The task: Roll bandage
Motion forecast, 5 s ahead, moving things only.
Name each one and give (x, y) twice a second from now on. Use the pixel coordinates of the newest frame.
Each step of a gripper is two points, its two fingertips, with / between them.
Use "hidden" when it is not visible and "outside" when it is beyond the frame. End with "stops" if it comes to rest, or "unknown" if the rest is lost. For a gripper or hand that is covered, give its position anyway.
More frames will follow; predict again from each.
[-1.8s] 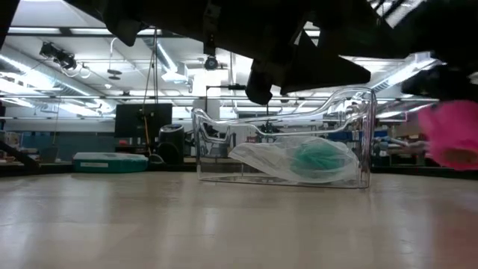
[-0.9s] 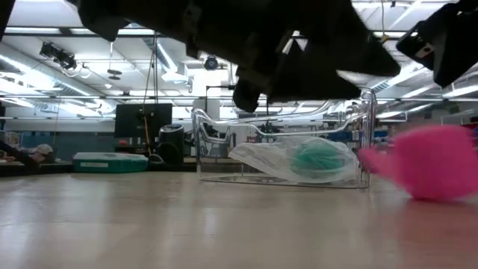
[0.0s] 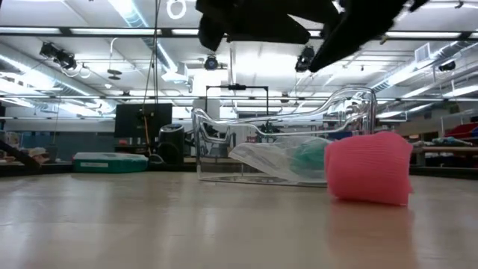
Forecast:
clear zip bag with green bandage roll: (299, 159) (299, 159) (299, 159) (300, 163) (302, 162) (315, 123) (335, 60) (347, 40) (333, 35) (303, 25) (273, 18)
robot's left gripper: (308, 40)/(334, 22) (256, 16)/(280, 5) (209, 50)/(227, 39) (194, 49)/(210, 34) (194, 49)/(210, 35) (203, 30)/(224, 7) (234, 10)/outside outside/(260, 2) outside/(258, 12) outside (212, 26)/(237, 13)
robot's right gripper: (319, 64)/(311, 71) (294, 106)/(288, 110) (271, 147)/(264, 146) (278, 172)/(266, 168) (274, 175)/(273, 175) (280, 103)/(280, 103) (307, 18)/(307, 18) (306, 32)/(306, 32) (301, 15)/(301, 15) outside outside

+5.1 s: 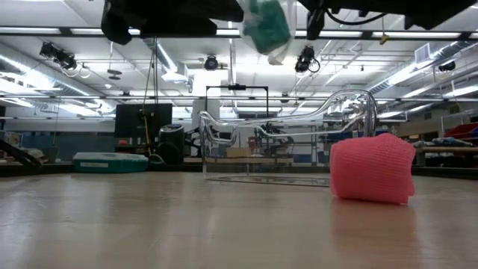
clear zip bag with green bandage roll: (267, 16) (272, 9) (278, 17) (289, 23) (294, 20) (313, 38) (329, 52) (329, 51) (323, 26) (365, 50) (356, 43)
robot's left gripper: (216, 28)/(241, 15) (235, 29)/(261, 12) (240, 20)/(263, 6) (274, 7)/(275, 6) outside (279, 8)/(279, 8) (291, 10)/(291, 9) (292, 15)/(292, 14) outside outside (211, 32)/(216, 19)

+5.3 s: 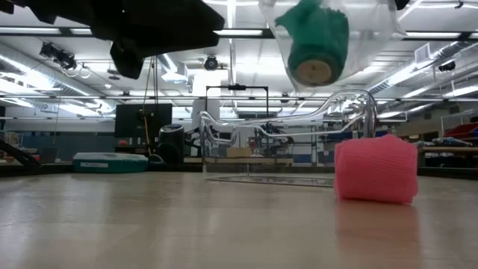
clear zip bag with green bandage roll: (329, 27) (320, 26) (318, 29) (320, 30) (322, 26) (321, 24) (319, 18) (329, 17) (360, 42) (390, 66) (397, 71)
robot's left gripper: (218, 39)/(223, 25) (247, 27)/(255, 18) (261, 8)/outside (260, 20)/(267, 10) (249, 19)/(257, 11) (242, 13)/(251, 6) (246, 3)/(246, 3) outside outside (323, 13)/(323, 13) (329, 36)/(329, 36)
robot's right gripper: outside outside outside outside outside outside outside outside outside outside outside/(315, 12)

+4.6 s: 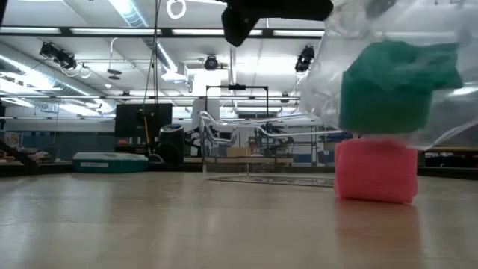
clear zip bag with green bandage roll: (396, 71) (397, 71) (398, 72) (398, 72) (396, 72) (411, 79) (420, 65) (422, 15) (413, 4) (339, 39) (264, 78)
robot's left gripper: (327, 14)/(328, 13) (327, 41)/(327, 41) (327, 35)/(327, 35) (332, 28)/(332, 27) (328, 32)/(329, 31) (323, 37)/(323, 37) (324, 36)/(324, 35) outside outside outside (179, 15)/(178, 13)
robot's right gripper: outside (323, 4)/(314, 18) (322, 14)/(313, 26) (323, 21)/(317, 29) (322, 24)/(322, 24) (361, 27)/(361, 27) (397, 10)/(397, 10) outside outside outside (241, 30)/(241, 30)

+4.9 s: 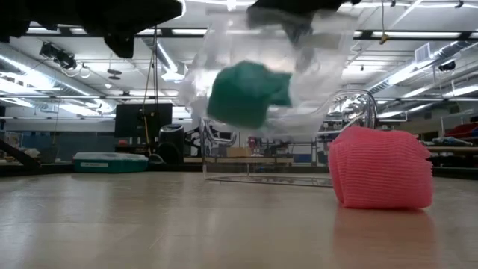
clear zip bag with green bandage roll: (267, 75) (251, 89) (239, 84) (228, 64) (225, 57) (228, 61) (237, 72) (243, 80) (239, 72) stops
robot's left gripper: (183, 8)/(183, 6) (180, 43)/(179, 36) (185, 55)/(185, 39) (190, 36)/(187, 15) (195, 32)/(194, 11) (195, 40)/(192, 16) (199, 26)/(196, 2) (198, 25)/(195, 2) (200, 4)/outside (198, 2)/(198, 2) (199, 2)/(199, 2)
robot's right gripper: (250, 13)/(250, 13) (229, 39)/(229, 39) (221, 23)/(221, 23) (213, 4)/(213, 4) outside outside (220, 10)/(220, 10) outside outside outside outside

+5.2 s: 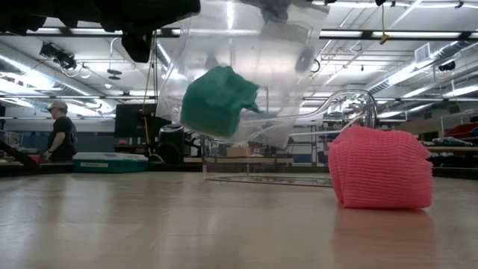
clear zip bag with green bandage roll: (240, 72) (238, 69) (220, 82) (225, 82) (225, 88) (221, 93) (214, 94) (206, 95) (198, 98) (190, 101) (187, 103)
robot's left gripper: (200, 6)/(200, 6) (201, 3)/(201, 3) (200, 5)/(200, 5) (199, 7)/(199, 7) (193, 22)/(193, 22) (189, 16)/(189, 16) (183, 20)/(183, 20) (182, 10)/(182, 10) (160, 11)/(160, 11) (156, 19)/(156, 19) (151, 21)/(151, 21)
robot's right gripper: outside outside/(222, 1) (231, 21)/(231, 22) (280, 42)/(280, 42) (307, 8)/(302, 15) outside/(319, 11) outside outside outside (403, 52)/(360, 72) (405, 135)/(376, 130)

